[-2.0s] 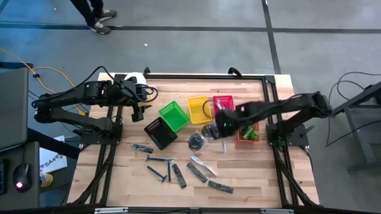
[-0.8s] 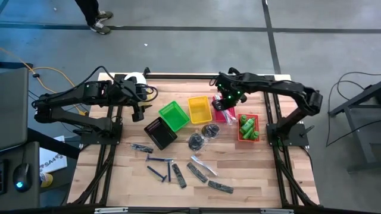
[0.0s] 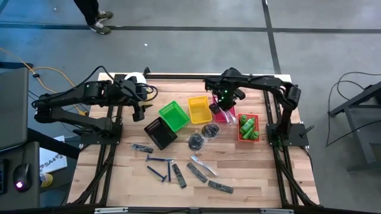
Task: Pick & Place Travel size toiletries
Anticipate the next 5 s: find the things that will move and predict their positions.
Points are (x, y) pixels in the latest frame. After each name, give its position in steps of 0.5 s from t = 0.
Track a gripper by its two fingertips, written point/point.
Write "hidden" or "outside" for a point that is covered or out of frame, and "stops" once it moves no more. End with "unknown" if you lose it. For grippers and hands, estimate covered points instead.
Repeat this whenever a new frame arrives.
plastic-wrapped toothbrush: (204, 166) (204, 166) (204, 166) (204, 166) (204, 166) (204, 166) (204, 166) (206, 163) (214, 148) (222, 134) (225, 123)
robot's right gripper: (227, 112)/(228, 111) (229, 111)/(232, 109) (228, 110)/(234, 108) (222, 124)/(227, 121) (216, 153)/(221, 148) (209, 169)/(214, 161) (206, 171)/(210, 164) (206, 170)/(210, 163) (211, 165)/(212, 165) (220, 150)/(221, 150) (228, 115)/(229, 115)

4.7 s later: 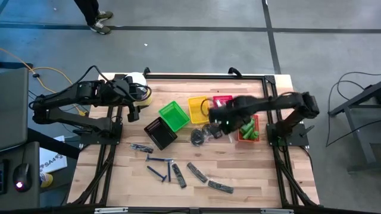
plastic-wrapped toothbrush: (226, 128) (225, 120) (225, 113) stops
robot's right gripper: (225, 134)/(226, 133) (229, 108)/(229, 108) (230, 113)/(232, 112) (228, 111)/(233, 108) (228, 130)/(232, 127) (227, 176)/(230, 167) (225, 195)/(226, 185) (223, 192)/(225, 184) (224, 189)/(225, 184) (224, 189)/(225, 185) (223, 185)/(223, 185)

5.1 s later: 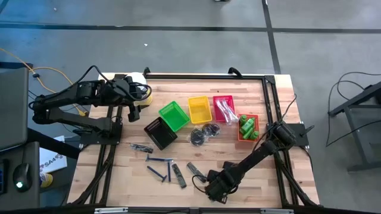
wrapped black comb: hidden hidden hidden (208, 141) (202, 117) (201, 105) (199, 108) stops
robot's right gripper: (223, 184)/(223, 184) (217, 172)/(217, 172) (212, 160)/(212, 160) (207, 139)/(207, 139) (201, 112)/(201, 112) (200, 97)/(200, 97) (201, 99)/(201, 99) (203, 98)/(203, 98) (199, 100)/(199, 100) (197, 103)/(197, 103) (194, 112)/(199, 110)

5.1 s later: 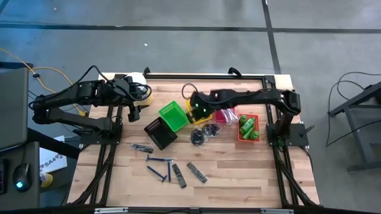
robot's left gripper: (146, 94)/(149, 105) (146, 94)/(148, 105) (128, 116)/(130, 125) (132, 133)/(132, 142) (136, 142)/(134, 152) (144, 145)/(141, 155) (143, 145)/(140, 154) (142, 148)/(141, 152) (142, 147)/(141, 152) stops
robot's right gripper: (193, 116)/(198, 113) (196, 144)/(200, 140) (213, 150)/(217, 145) (222, 138)/(226, 133) (224, 136)/(228, 130) (224, 135)/(229, 130) (226, 136)/(230, 130) (227, 138)/(231, 133) stops

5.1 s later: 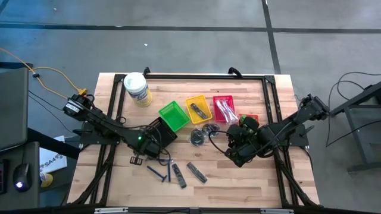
wrapped black comb: hidden hidden hidden hidden (142, 140) (142, 140) (143, 141) (144, 143) (143, 147) stops
robot's left gripper: (143, 147)/(143, 149) (144, 146)/(142, 152) (143, 149)/(142, 150) (141, 146)/(141, 147) (144, 137)/(143, 145) (145, 137)/(144, 144) (144, 138)/(144, 145) (142, 144)/(142, 145) (143, 145)/(143, 145) (143, 147)/(143, 147) (140, 147)/(140, 147)

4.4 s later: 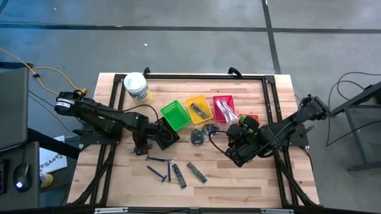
wrapped black comb: (140, 149) (143, 148) (145, 148) (154, 145) (174, 130) (191, 112) (198, 108) stops
robot's left gripper: (142, 146)/(142, 146) (140, 147)/(140, 147) (144, 148)/(144, 148) (156, 146)/(156, 146) (176, 127)/(176, 127) (194, 106)/(194, 106) (200, 103)/(200, 103) (199, 102)/(200, 104) (191, 104)/(193, 108) (179, 123)/(180, 129) (178, 157)/(175, 164)
robot's right gripper: (229, 138)/(232, 132) (229, 138)/(233, 131) (229, 137)/(233, 131) (229, 137)/(233, 131) (229, 134)/(234, 128) (231, 125)/(235, 120) (230, 121)/(235, 116) (230, 121)/(235, 116) (229, 118)/(235, 114) (230, 117)/(234, 112) (229, 117)/(233, 111)

